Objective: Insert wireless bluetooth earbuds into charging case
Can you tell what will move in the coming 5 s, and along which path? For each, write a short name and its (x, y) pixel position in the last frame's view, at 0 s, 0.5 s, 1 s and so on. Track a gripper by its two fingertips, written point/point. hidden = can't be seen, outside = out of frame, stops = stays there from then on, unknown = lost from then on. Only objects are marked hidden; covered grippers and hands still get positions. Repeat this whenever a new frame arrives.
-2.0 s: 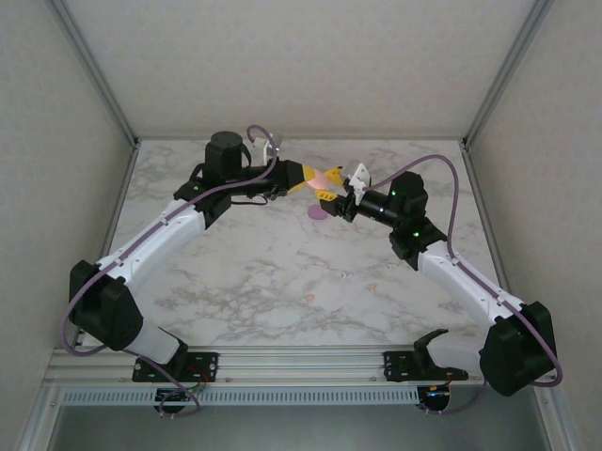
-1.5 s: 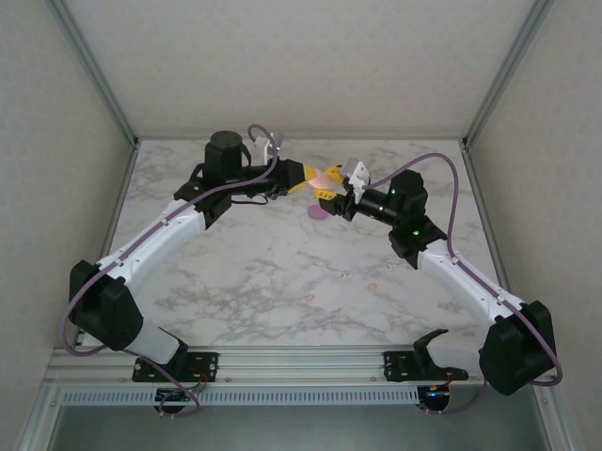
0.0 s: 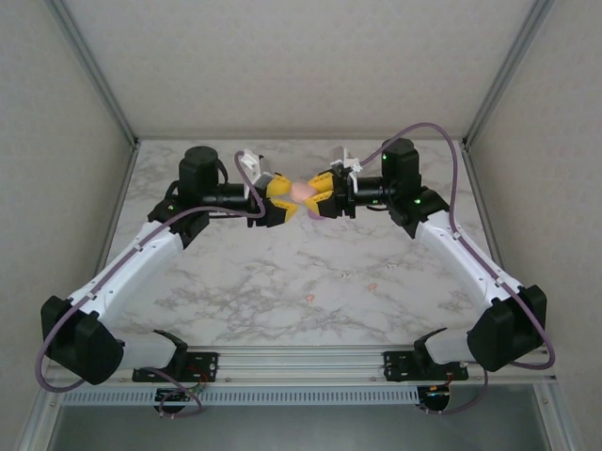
pink charging case: (303, 192) (301, 191) (300, 191) (300, 191) (300, 191) (301, 191) (301, 193) (301, 191) (300, 186) (299, 181) (298, 177)
robot's left gripper: (296, 188)/(298, 208) (301, 187)/(302, 204) (300, 190)/(301, 206) (300, 190)/(301, 205) (300, 190)/(302, 206) (301, 192)/(302, 205) (301, 194)/(303, 206) (300, 194)/(301, 206) (301, 192)/(303, 203) (298, 186)/(303, 196) (297, 183)/(302, 193)
robot's right gripper: (307, 200)/(307, 188) (305, 200)/(306, 188) (304, 199)/(305, 186) (304, 199)/(305, 186) (305, 199)/(305, 186) (304, 201)/(305, 188) (305, 204)/(306, 188) (307, 200)/(310, 183) (306, 178)/(314, 166) (319, 167)/(334, 163) (377, 222)/(387, 228)

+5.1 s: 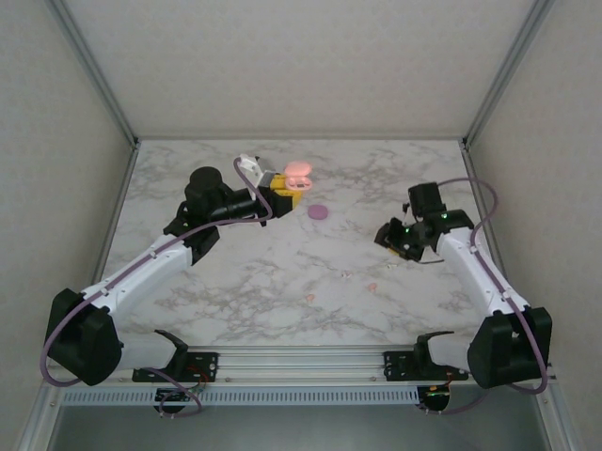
pink earbud: (373, 287) (373, 287) (373, 287) (373, 287) (373, 287) (373, 287) (373, 288) hidden hidden (314, 210) (309, 200)
robot's right gripper: (379, 240)/(389, 246) (373, 280)/(382, 286) (370, 282)/(378, 287) (369, 282)/(376, 286) (369, 283)/(376, 287) (369, 283)/(377, 287) (371, 284)/(376, 286) (367, 277)/(371, 279) (337, 214)/(340, 216) (312, 201)/(314, 203) (307, 192)/(308, 195)

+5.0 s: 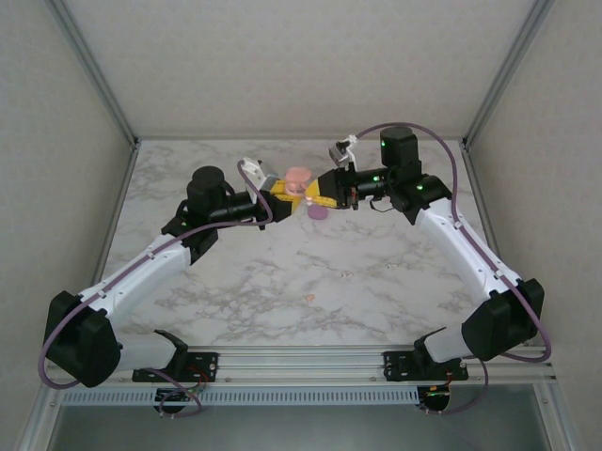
pink earbud: (309, 200) (305, 194) (302, 190) stops
robot's right gripper: (307, 192)/(308, 195) (304, 184)/(306, 186) (302, 176)/(304, 179) stops

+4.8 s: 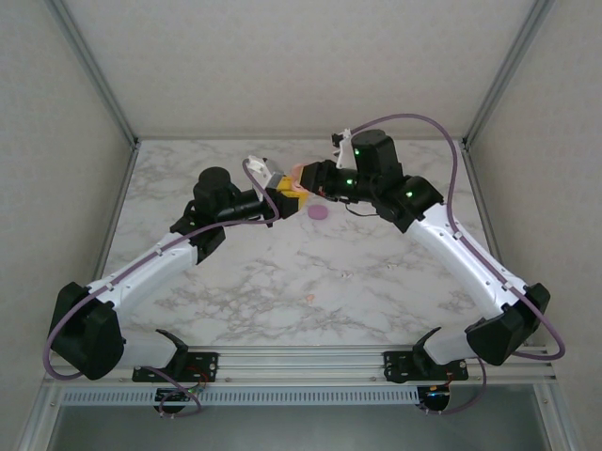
pink charging case: (304, 179) (304, 181) (304, 184) (303, 183) (303, 183) (304, 182) (305, 182) (307, 186) (307, 192) stops
pink earbud: (302, 187) (300, 190) (302, 192) (301, 191) (301, 190) (301, 190) (302, 190) (302, 195) (301, 201) (300, 204) (325, 208)
robot's left gripper: (303, 185)/(308, 194) (303, 188)/(308, 198) (303, 189)/(307, 200) (302, 189)/(306, 199) (302, 189)/(305, 199) (303, 188)/(306, 198) (305, 190)/(307, 200) (307, 195)/(308, 206) (307, 201)/(308, 211) stops
robot's right gripper: (299, 175)/(304, 177) (294, 178)/(298, 180) (297, 180)/(301, 182) (298, 182)/(301, 184) (299, 177)/(306, 181) (300, 179)/(305, 180) (302, 183)/(306, 182) (303, 191)/(306, 186) (302, 201)/(303, 193) (302, 209)/(301, 198) (301, 213)/(299, 192)

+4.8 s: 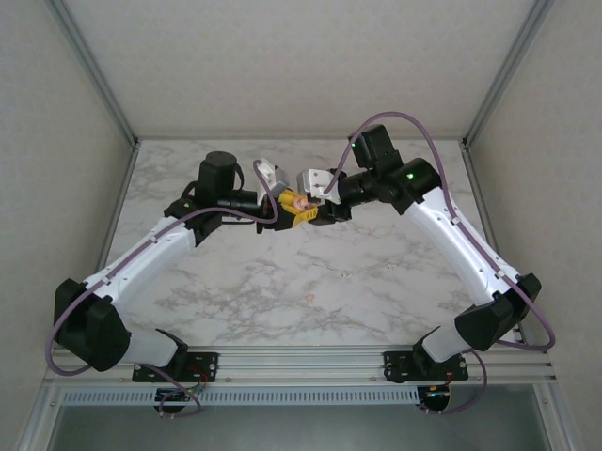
pink charging case: (307, 198) (305, 189) (302, 181) (294, 176) (290, 171) (288, 169) (291, 166) stops
pink earbud: (300, 205) (361, 214) (410, 221) hidden hidden hidden hidden (468, 186) (468, 186) (465, 187) (455, 189)
robot's left gripper: (306, 205)/(307, 215) (307, 199)/(308, 210) (301, 185)/(306, 194) (294, 182)/(300, 190) (289, 176)/(296, 184) (287, 175)/(294, 183) (289, 168)/(296, 177) (292, 171)/(298, 179) stops
robot's right gripper: (302, 213)/(300, 195) (299, 205)/(298, 185) (330, 156)/(342, 148) (415, 200)/(428, 208) (439, 203)/(452, 213) (462, 175)/(475, 183) (465, 171)/(475, 179) (468, 175)/(478, 183) (465, 176)/(473, 183) (465, 177)/(472, 183) (462, 180)/(466, 185)

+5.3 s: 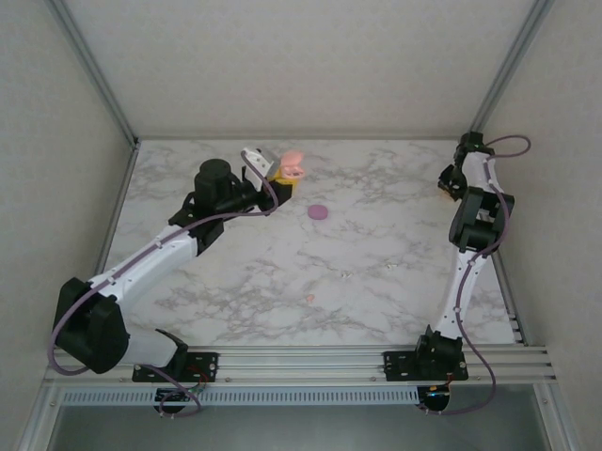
pink charging case: (292, 165) (286, 169) (281, 173) (276, 177) (276, 177) (276, 178) (276, 178) (279, 179) (286, 180) (294, 179) (297, 179)
pink earbud: (442, 193) (424, 207) (406, 221) (388, 236) (388, 236) (388, 236) (388, 235) (377, 224) (351, 199) (314, 190) (293, 185)
robot's left gripper: (290, 171)/(297, 179) (280, 179)/(287, 188) (274, 182)/(281, 191) (273, 183)/(281, 191) (274, 183)/(281, 192) (274, 184)/(281, 192) (274, 184)/(281, 192) (275, 184)/(282, 193) (280, 185)/(287, 193) (295, 182)/(300, 191) (300, 184)/(305, 193)
robot's right gripper: (446, 191)/(451, 195) (412, 216)/(418, 221) (390, 230)/(397, 236) (380, 230)/(389, 239) (385, 213)/(395, 217) (384, 229)/(394, 231) (384, 231)/(392, 233) (385, 234)/(390, 235) (361, 195)/(364, 197) (309, 178)/(310, 180) (292, 175)/(294, 178)

